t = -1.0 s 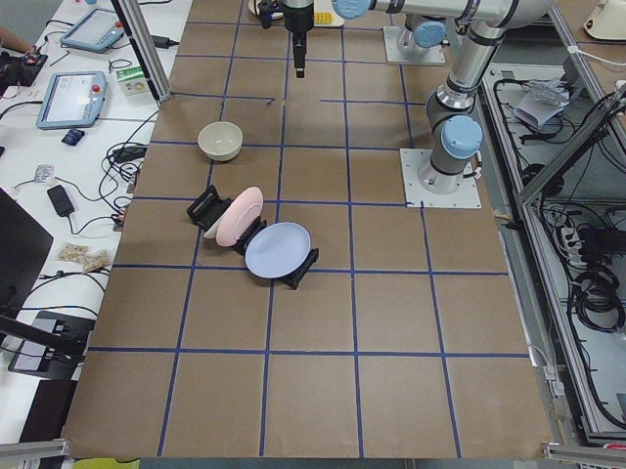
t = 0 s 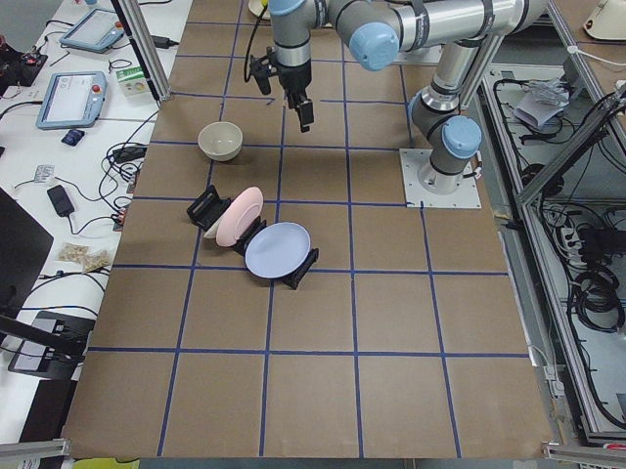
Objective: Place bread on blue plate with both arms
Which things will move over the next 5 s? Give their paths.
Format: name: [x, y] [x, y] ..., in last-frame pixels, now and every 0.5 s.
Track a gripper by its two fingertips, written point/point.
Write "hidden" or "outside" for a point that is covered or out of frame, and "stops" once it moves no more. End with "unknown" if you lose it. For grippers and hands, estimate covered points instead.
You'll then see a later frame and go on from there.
blue plate: [278, 250] [278, 250] [278, 250] [278, 250] [278, 250] [278, 250] [281, 249] [287, 243] [302, 215] [312, 163] [315, 125]
left gripper: [304, 132]/[310, 123] [311, 208]/[318, 200] [308, 247]/[316, 240] [301, 265]/[309, 257] [299, 267]/[308, 259] [298, 269]/[307, 261] [302, 267]/[305, 264] [305, 259]/[308, 256] [317, 232]/[320, 229] [321, 185]/[323, 183] [321, 150]/[323, 147]

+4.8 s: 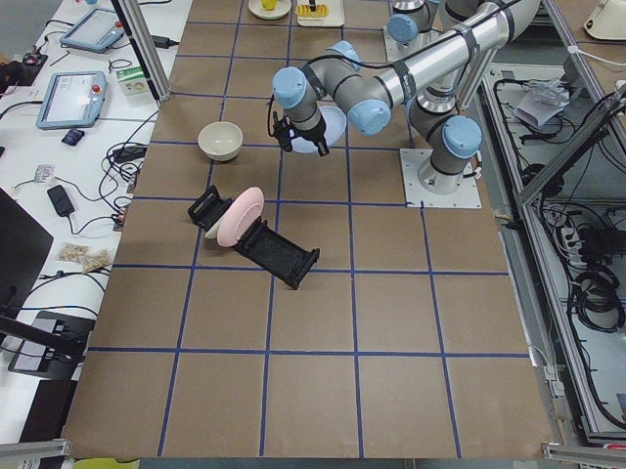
blue plate: [318, 130] [310, 116] [303, 103] [297, 94] stops
yellow ridged bread: [312, 11] [301, 11] [289, 11] [282, 18] [286, 44] [296, 67] [299, 82] [300, 92] stops
left gripper: [324, 155]/[326, 152] [317, 139]/[318, 136] [310, 123]/[311, 120] [303, 111]/[303, 108] [297, 113]/[297, 107] [294, 104]/[294, 98] [298, 96]/[298, 90] [299, 89]/[299, 83] [297, 83]/[297, 78] [298, 78]/[298, 73] [298, 75]/[298, 70]
right gripper: [313, 13]/[313, 8] [302, 13]/[302, 8] [290, 13]/[291, 9] [283, 20]/[284, 15] [288, 46]/[289, 41] [296, 69]/[297, 64] [298, 84]/[298, 79] [299, 92]/[299, 87] [297, 87]/[297, 80] [297, 69]/[297, 62] [296, 55]/[296, 49]

